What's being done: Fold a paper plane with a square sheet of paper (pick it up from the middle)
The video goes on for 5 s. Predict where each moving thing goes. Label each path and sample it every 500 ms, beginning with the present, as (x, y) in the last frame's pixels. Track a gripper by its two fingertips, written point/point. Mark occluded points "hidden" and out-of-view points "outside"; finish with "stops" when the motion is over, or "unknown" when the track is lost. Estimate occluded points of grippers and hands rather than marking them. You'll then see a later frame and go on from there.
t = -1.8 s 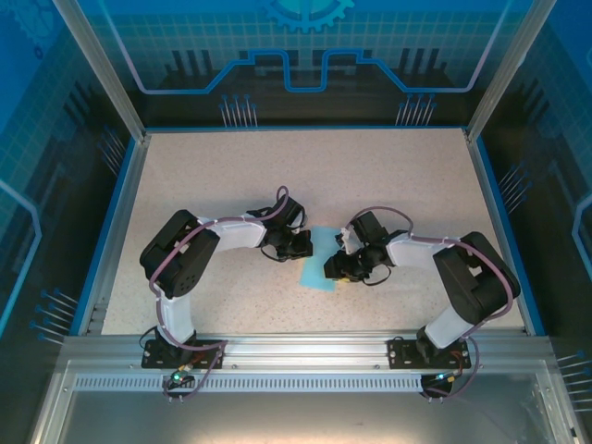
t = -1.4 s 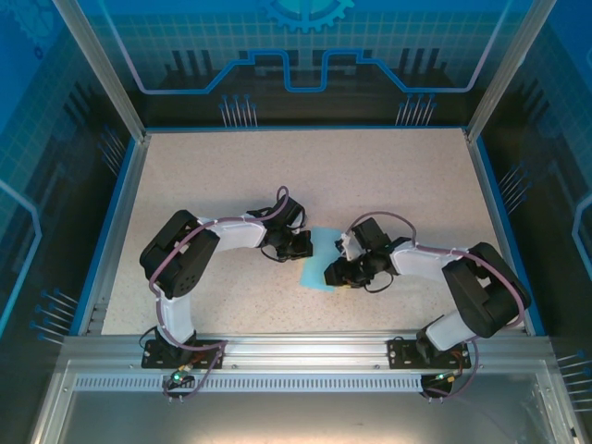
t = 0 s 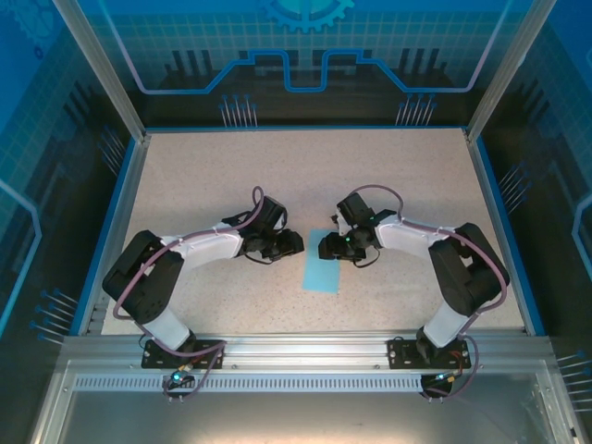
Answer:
robot's left gripper: (291, 253)/(301, 250) (291, 255)/(301, 251) (291, 256)/(301, 253) (294, 258)/(304, 254) (300, 264)/(310, 260) (305, 265)/(313, 262) (305, 265)/(313, 262) (306, 264)/(315, 260) (310, 260)/(316, 257) stops
robot's right gripper: (322, 256)/(337, 257) (323, 255)/(338, 256) (324, 259)/(340, 260) (325, 260)/(340, 262) (326, 260)/(340, 262) (326, 260)/(340, 262) (326, 260)/(340, 262) (326, 260)/(340, 262) (327, 261)/(342, 264) (332, 263)/(351, 260) (311, 292)/(326, 278)

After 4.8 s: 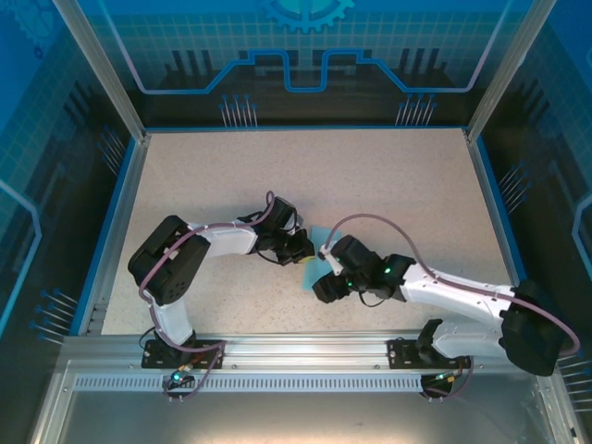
robot's left gripper: (313, 257)/(314, 256) (313, 256)/(314, 256) (313, 256)/(314, 256) (313, 257)/(314, 256) (312, 257)/(314, 256) (302, 253)/(313, 247) (293, 253)/(301, 250) (301, 264)/(305, 262) (303, 270)/(307, 269) (308, 276)/(311, 275) (309, 279)/(312, 278)
robot's right gripper: (318, 287)/(335, 274) (306, 288)/(322, 273) (304, 289)/(321, 273) (308, 279)/(318, 270) (313, 275)/(315, 273) (312, 272)/(312, 272) (318, 272)/(318, 272) (321, 270)/(322, 270) (326, 269)/(327, 269) (327, 268)/(328, 268) (329, 263)/(330, 263)

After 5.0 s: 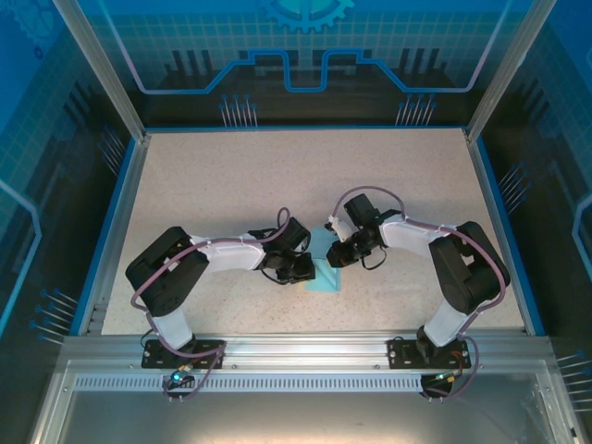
light blue folded paper: (324, 260) (324, 260) (324, 260) (314, 250) (304, 241) (301, 245) (308, 244) (314, 250) (316, 260) (321, 263) (324, 262)
robot's left gripper: (309, 279)/(312, 278) (309, 279)/(312, 279) (308, 277)/(313, 276) (262, 246)/(271, 242) (254, 251)/(263, 247) (254, 250)/(263, 247) (253, 251)/(262, 247) (253, 252)/(262, 248) (268, 262)/(274, 260) (293, 280)/(296, 279) (306, 284)/(309, 284)
robot's right gripper: (329, 263)/(330, 263) (330, 262)/(332, 262) (330, 262)/(330, 262) (303, 263)/(303, 263) (307, 236)/(307, 236) (310, 238)/(310, 238) (322, 227)/(323, 227) (310, 255)/(310, 255) (306, 264)/(307, 264) (312, 272)/(312, 272) (316, 275)/(316, 275)

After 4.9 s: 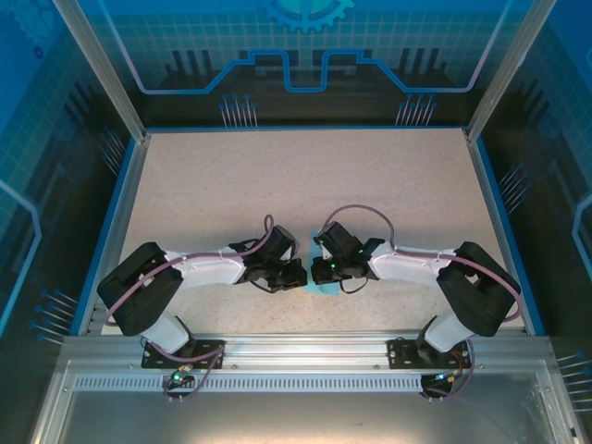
robot's left gripper: (303, 284)/(306, 283) (306, 287)/(308, 287) (308, 286)/(308, 286) (307, 286)/(308, 286) (307, 286)/(308, 285) (307, 286)/(308, 285) (307, 286)/(308, 286) (307, 286)/(308, 286) (307, 282)/(311, 281) (315, 266)/(322, 264) (322, 264)/(328, 261)
robot's right gripper: (315, 275)/(315, 275) (316, 274)/(316, 274) (327, 266)/(327, 266) (329, 267)/(329, 267) stops

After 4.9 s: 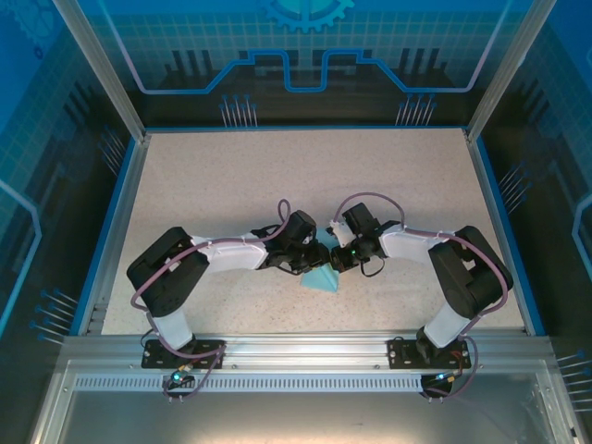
robot's right gripper: (332, 264)/(332, 264) (332, 264)/(332, 264) (332, 264)/(332, 264) (332, 264)/(332, 264) (332, 264)/(332, 264) (332, 264)/(332, 264) (331, 265)/(333, 264) (332, 256)/(340, 253) (327, 280)/(328, 280) (329, 285)/(331, 284) (330, 286)/(333, 286)

